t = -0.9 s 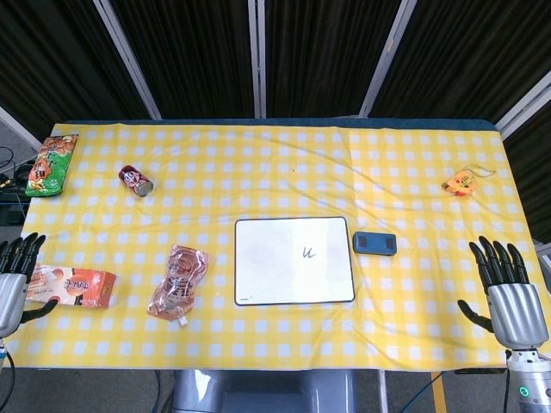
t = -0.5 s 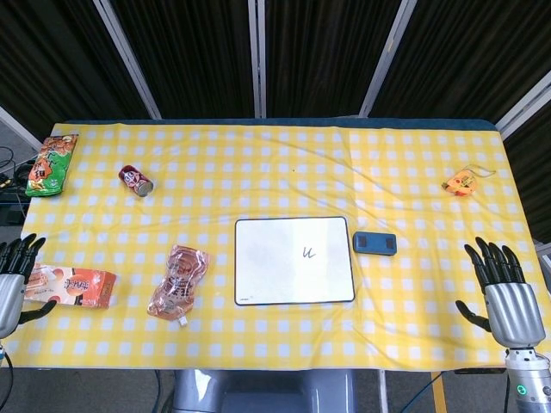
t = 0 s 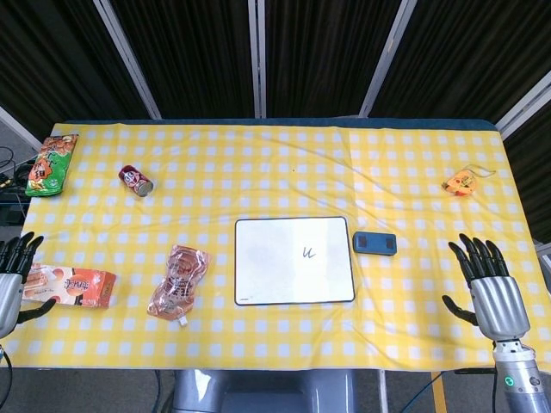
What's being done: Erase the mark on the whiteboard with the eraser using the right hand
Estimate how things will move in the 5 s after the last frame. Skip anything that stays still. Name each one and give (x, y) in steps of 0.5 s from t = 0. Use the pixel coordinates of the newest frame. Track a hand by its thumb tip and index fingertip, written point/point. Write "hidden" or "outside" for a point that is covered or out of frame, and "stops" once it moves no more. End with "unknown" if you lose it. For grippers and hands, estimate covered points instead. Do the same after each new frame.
blue whiteboard eraser: (375, 244) (375, 244) (375, 244) (375, 244) (375, 244) (375, 244) (359, 237) (305, 250) (277, 260) (288, 256) (317, 249)
left hand: (55, 299)/(43, 237) (52, 297)/(38, 233) (52, 296)/(40, 233) (54, 296)/(41, 232) (55, 296)/(42, 232) (56, 296)/(44, 232) (57, 295)/(44, 232) (56, 294)/(41, 232) (53, 293)/(35, 230) (53, 292)/(33, 229) (49, 291)/(28, 228)
right hand: (443, 296)/(449, 243) (409, 274)/(405, 233) (390, 261)/(387, 227) (377, 257)/(376, 226) (379, 256)/(379, 226) (380, 256)/(380, 230) (366, 250)/(366, 225) (315, 261)/(311, 235) (287, 270)/(282, 246) (297, 266)/(294, 242) (326, 261)/(324, 236)

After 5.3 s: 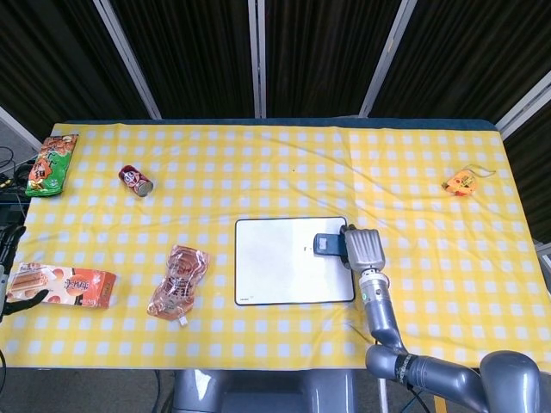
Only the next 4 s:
blue whiteboard eraser: (335, 245) (312, 253) (298, 251) (310, 244) (319, 247) (309, 254) (346, 246) (369, 243) (387, 251)
left hand: (47, 290)/(25, 227) (50, 289)/(29, 226) (50, 289)/(29, 225) (51, 289)/(31, 226) (52, 290)/(32, 226) (51, 290)/(29, 226) (54, 292)/(34, 228) stops
right hand: (343, 257)/(342, 232) (320, 264)/(318, 239) (307, 263)/(303, 238) (318, 256)/(315, 231) (327, 259)/(324, 234) (318, 265)/(313, 240) (354, 258)/(352, 232) (377, 256)/(377, 229) (395, 264)/(395, 236)

